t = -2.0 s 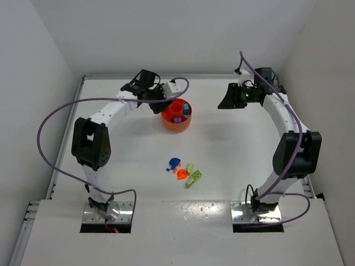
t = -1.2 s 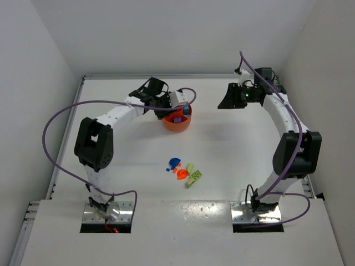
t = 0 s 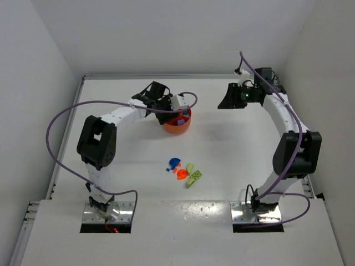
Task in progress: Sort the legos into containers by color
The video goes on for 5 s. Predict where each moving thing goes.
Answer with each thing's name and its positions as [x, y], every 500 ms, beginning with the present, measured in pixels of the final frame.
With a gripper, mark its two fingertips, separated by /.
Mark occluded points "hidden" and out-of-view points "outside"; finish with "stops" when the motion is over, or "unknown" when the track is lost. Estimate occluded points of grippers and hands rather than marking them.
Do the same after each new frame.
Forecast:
light blue lego brick: [185, 111] [187, 114] hidden [177, 106] stops
purple lego brick: [181, 122] [183, 124] [188, 122] [191, 118] stops
large lime green lego brick: [196, 176] [196, 176] [196, 176] [196, 176] [196, 176] [196, 176] [196, 176] hidden [192, 176] [190, 173] [188, 165]
robot's left gripper: [167, 111]/[170, 121] [168, 110]/[173, 123] [174, 114]/[182, 127] [150, 95]/[163, 100] [139, 100]/[153, 105] [133, 115]/[149, 125] [130, 118]/[147, 128] [130, 121]/[146, 131] [129, 122]/[145, 133] stops
robot's right gripper: [219, 107]/[224, 107] [219, 107]/[224, 107] [218, 107]/[224, 107] [195, 117]/[198, 116] [183, 132]/[186, 130] [208, 170]/[210, 162] [206, 182]/[203, 171] [202, 184]/[198, 173] [195, 178]/[193, 169] [193, 175]/[192, 171] [194, 171]/[193, 168]

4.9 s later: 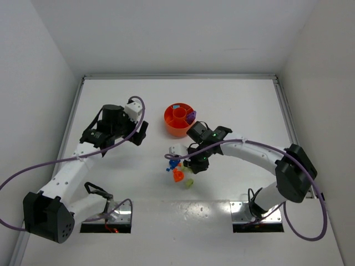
large lime green lego brick: [189, 168] [182, 135] [178, 121] [178, 121] [179, 123] [177, 127] [177, 127] [177, 127] [177, 127] hidden hidden
narrow lime green lego piece: [185, 165] [185, 165] [185, 165] [185, 165] [185, 165] [185, 165] [185, 165] [185, 165] hidden [184, 153] [180, 136]
robot's left gripper: [129, 124]/[145, 135] [130, 123]/[146, 134] [130, 122]/[146, 133] [130, 122]/[146, 132] [130, 122]/[146, 133] [130, 122]/[146, 133] [131, 122]/[147, 133] [126, 121]/[144, 131] [125, 121]/[142, 130] [122, 121]/[139, 129] [122, 120]/[140, 128]
robot's right gripper: [194, 172]/[193, 169] [180, 134]/[181, 131] [178, 126]/[179, 124] [179, 126]/[181, 124] [180, 125]/[184, 121] [194, 147]/[195, 143] [192, 170]/[191, 160] [186, 170]/[185, 158] [187, 170]/[186, 165] [189, 159]/[189, 155] [181, 128]/[183, 125]

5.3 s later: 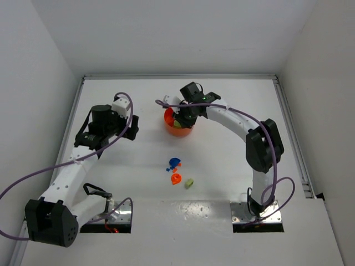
robot's right gripper: [183, 126]/[184, 122] [183, 127]/[186, 120] [200, 175]/[198, 162] [194, 193]/[188, 180] [191, 190]/[186, 180] [189, 187]/[187, 181] [186, 190]/[184, 178] [183, 191]/[184, 180] [183, 185]/[184, 181] [180, 156]/[181, 153] [178, 119]/[179, 116]

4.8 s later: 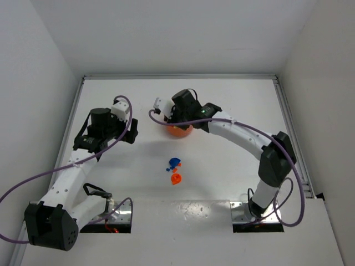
robot's left gripper: [120, 124]/[137, 132] [120, 124]/[138, 132] [121, 125]/[138, 132] [124, 126]/[140, 135] [158, 149]/[163, 164] [175, 173]/[175, 188] [174, 177]/[175, 187] [174, 176]/[176, 184] [175, 172]/[178, 181] [174, 169]/[177, 180] [178, 169]/[181, 180]
robot's right gripper: [177, 123]/[178, 119] [177, 118]/[178, 115] [177, 122]/[179, 114] [185, 125]/[187, 121] [205, 131]/[208, 129] [219, 124]/[223, 122] [220, 121]/[224, 120] stops

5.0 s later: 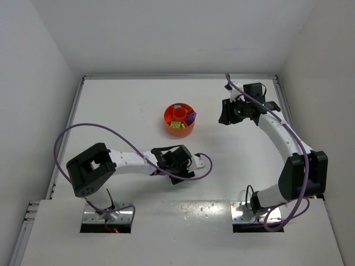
round orange lego piece: hidden [180, 176] [180, 176] [180, 176] [181, 175] [183, 174] [183, 174] [185, 165] [169, 117] [170, 110] [172, 109]
robot's left gripper: [178, 169]/[182, 180] [182, 173]/[183, 176] [184, 162]/[187, 170] [182, 170]/[184, 178] [182, 172]/[183, 178] [185, 172]/[186, 175] [186, 172]/[187, 174] [187, 162]/[188, 164] [168, 114]/[169, 115] [169, 107]/[170, 108] [170, 104]/[172, 105]

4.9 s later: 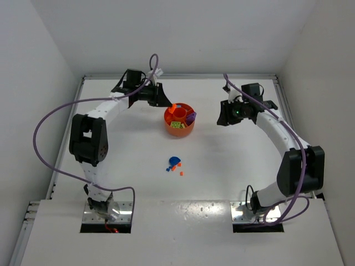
round orange lego piece: [172, 109] [171, 111] [169, 117] [169, 117] [169, 117] [169, 117] [169, 117] hidden hidden [169, 117] [169, 117]
robot's left gripper: [171, 105]/[172, 105] [168, 106]/[171, 107] [167, 111]/[169, 113] [175, 166]/[175, 173] [180, 171]/[179, 179] [184, 170]/[183, 178] [185, 172]/[185, 174] [184, 172]/[184, 174] [185, 125]/[186, 128] [172, 110]/[173, 111] [172, 109]/[173, 110]

